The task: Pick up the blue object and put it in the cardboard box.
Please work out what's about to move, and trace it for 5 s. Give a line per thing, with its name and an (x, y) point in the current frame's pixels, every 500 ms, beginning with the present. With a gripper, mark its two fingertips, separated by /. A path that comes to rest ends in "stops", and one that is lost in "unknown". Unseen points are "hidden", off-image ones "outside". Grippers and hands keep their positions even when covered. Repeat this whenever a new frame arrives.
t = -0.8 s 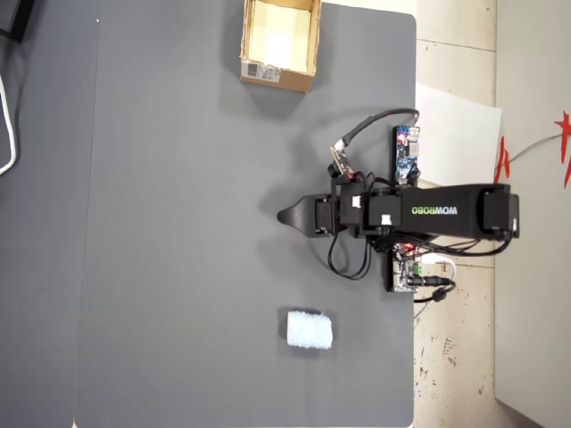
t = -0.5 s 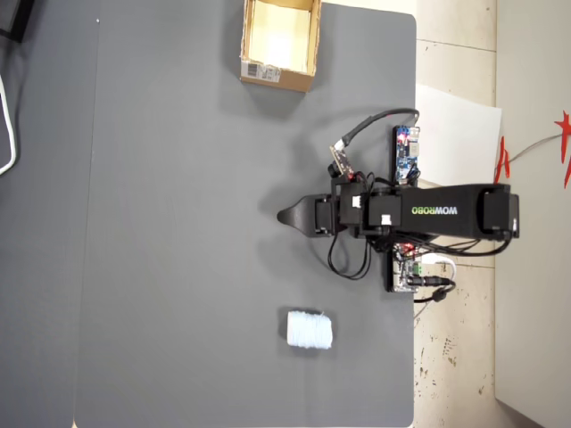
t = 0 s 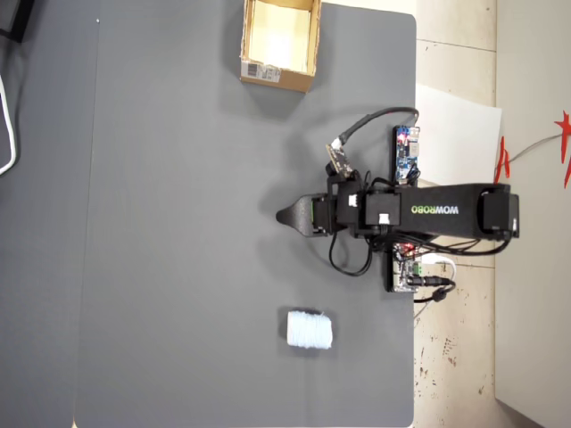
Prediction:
light blue yarn spool: (310, 330) (310, 330) (310, 330) (310, 330) (310, 330) (310, 330) (303, 331) (270, 310) (272, 218) (274, 125) (276, 32)
black robot gripper: (276, 217)/(280, 218) (288, 239)/(293, 238) (296, 291)/(300, 278) (304, 344)/(307, 318) (304, 358)/(307, 322) (302, 362)/(306, 317) (298, 351)/(304, 317) (254, 323)/(271, 298) (263, 215)/(274, 211) (272, 108)/(277, 125) (280, 0)/(279, 38)

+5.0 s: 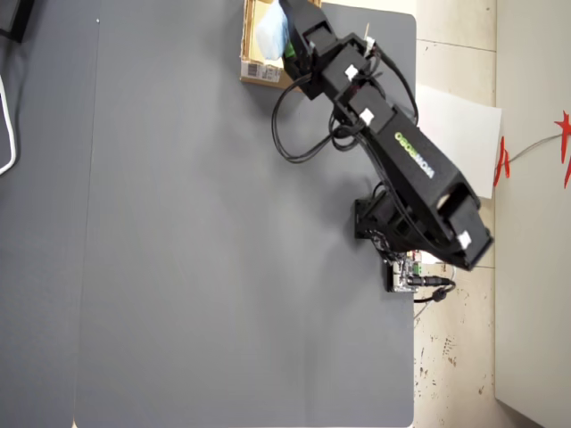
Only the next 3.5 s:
light blue yarn spool: (276, 32) (279, 44) (280, 41) (285, 45) stops
black robot gripper: (280, 0)/(279, 38) (285, 11)/(285, 49) (290, 1)/(289, 44) (266, 41)/(269, 80) (256, 142)/(266, 163) (267, 192)/(270, 194) (273, 199)/(276, 201) (277, 204)/(281, 206)

